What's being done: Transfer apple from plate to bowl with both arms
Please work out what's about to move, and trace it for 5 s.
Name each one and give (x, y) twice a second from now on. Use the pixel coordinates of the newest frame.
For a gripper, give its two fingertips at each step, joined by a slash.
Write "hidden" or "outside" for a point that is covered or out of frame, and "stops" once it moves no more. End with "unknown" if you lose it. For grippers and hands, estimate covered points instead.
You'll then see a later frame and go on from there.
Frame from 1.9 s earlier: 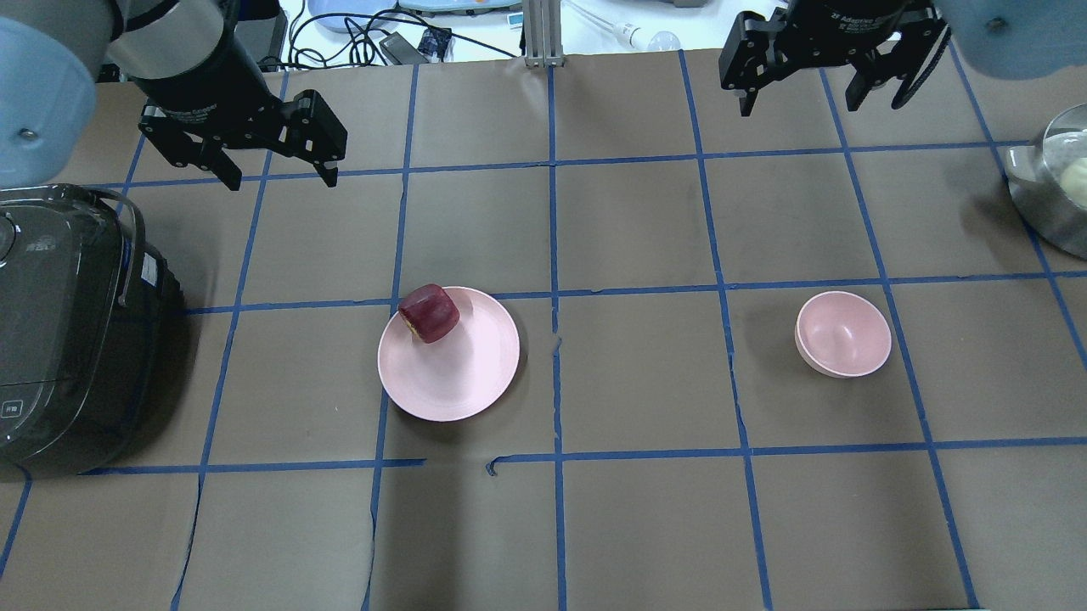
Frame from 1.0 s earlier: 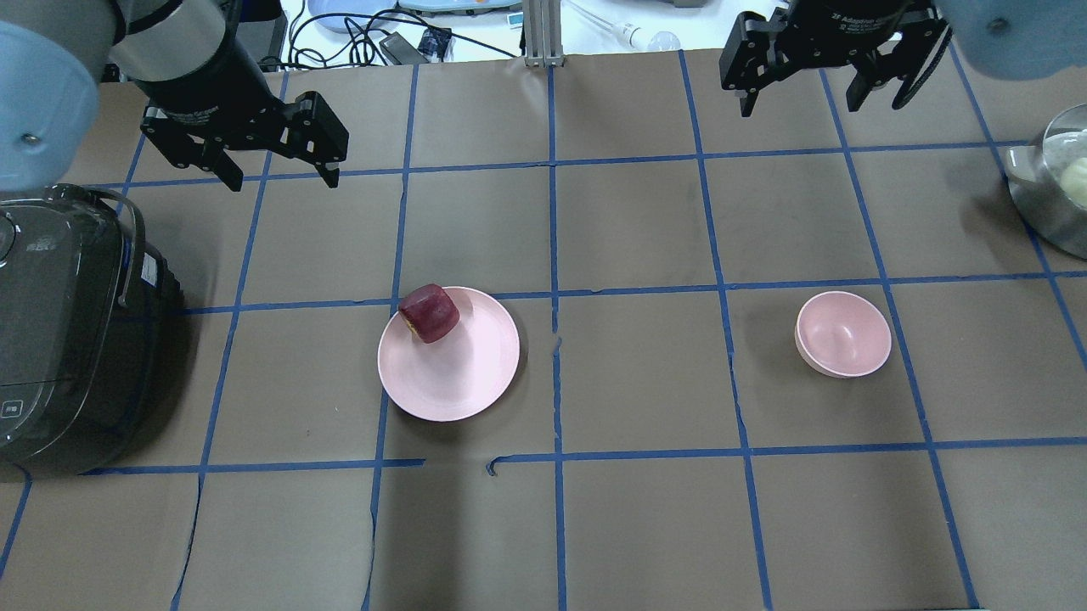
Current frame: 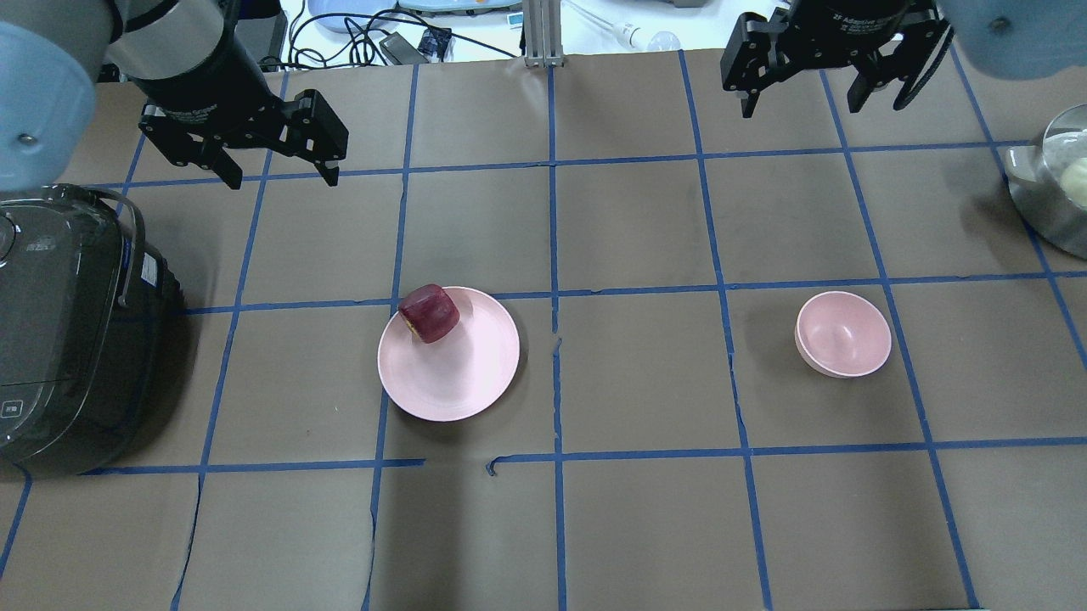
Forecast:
small pink bowl: (842, 334) (842, 334) (842, 334) (842, 334) (842, 334) (842, 334) (842, 334) (840, 324) (771, 299) (672, 311) (644, 327)
robot's left gripper: (244, 181)/(332, 176) (249, 179)/(337, 174) (252, 181)/(339, 176) (250, 184)/(337, 180) (253, 187)/(340, 183) (269, 189)/(355, 186) (281, 199)/(366, 196) (332, 219)/(411, 211) (367, 260)/(435, 243) (387, 312)/(445, 283) (398, 316)/(451, 285)
robot's right gripper: (751, 109)/(848, 106) (755, 121)/(852, 117) (777, 132)/(874, 126) (875, 157)/(967, 152) (914, 226)/(992, 221) (869, 302)/(932, 298) (861, 336)/(899, 334) (879, 330)/(882, 330) (820, 290)/(823, 290) (708, 310)/(711, 310) (672, 330)/(687, 330)

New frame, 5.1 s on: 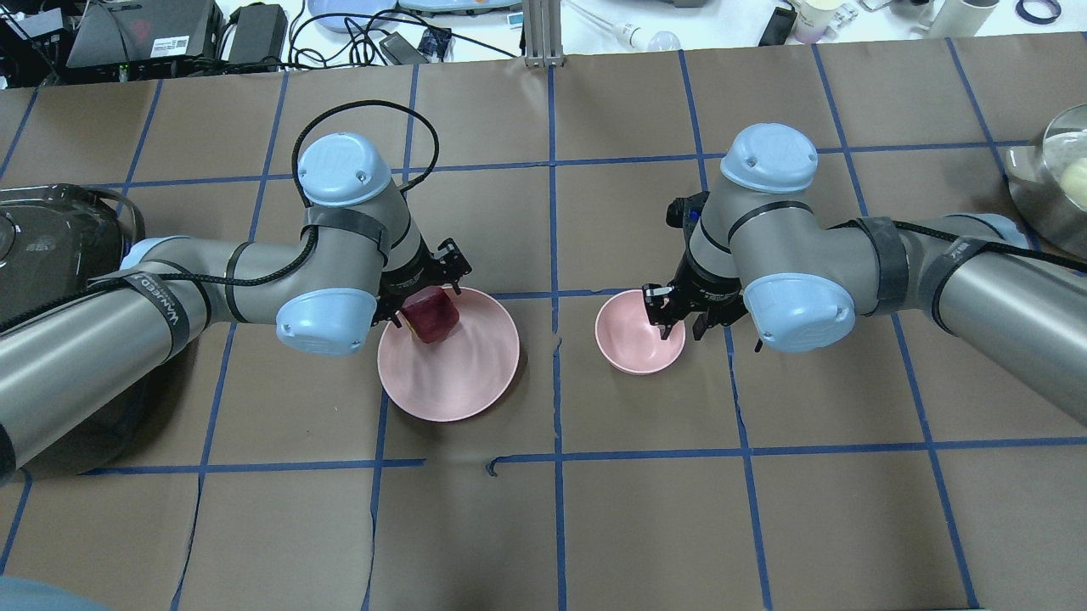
dark red apple: (428, 312) (436, 309) (468, 303) (548, 291) (603, 302) (628, 311) (637, 321) (641, 329) stops
robot's left gripper: (400, 319)/(453, 289) (409, 322)/(449, 301) (442, 301)/(488, 290) (525, 285)/(575, 278) (578, 296)/(628, 284) (606, 313)/(654, 300) (616, 311)/(663, 300) (609, 316)/(663, 305) (603, 309)/(662, 298) (501, 263)/(571, 257) (345, 234)/(424, 225)
robot's right gripper: (667, 328)/(693, 329) (683, 241)/(753, 240) (731, 126)/(822, 121) (742, 111)/(839, 107) (747, 129)/(847, 126) (749, 140)/(849, 137) stops

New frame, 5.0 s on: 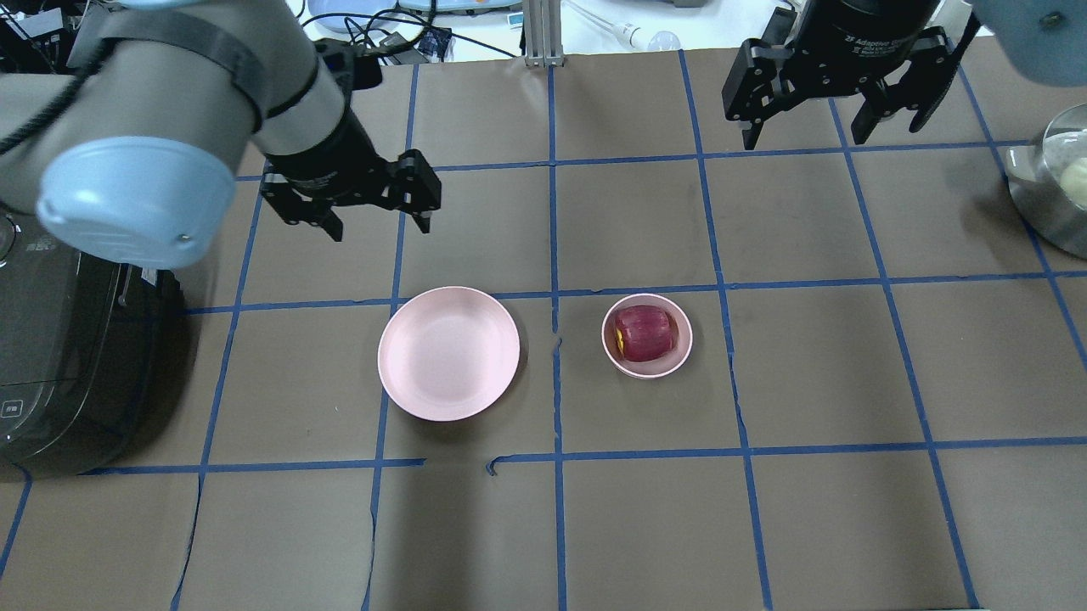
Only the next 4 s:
robot's left gripper: (345, 234)/(424, 225) (246, 221)/(333, 208) (231, 228)/(321, 214) (221, 213)/(313, 201) (218, 208)/(310, 198) (225, 207)/(316, 196) stops

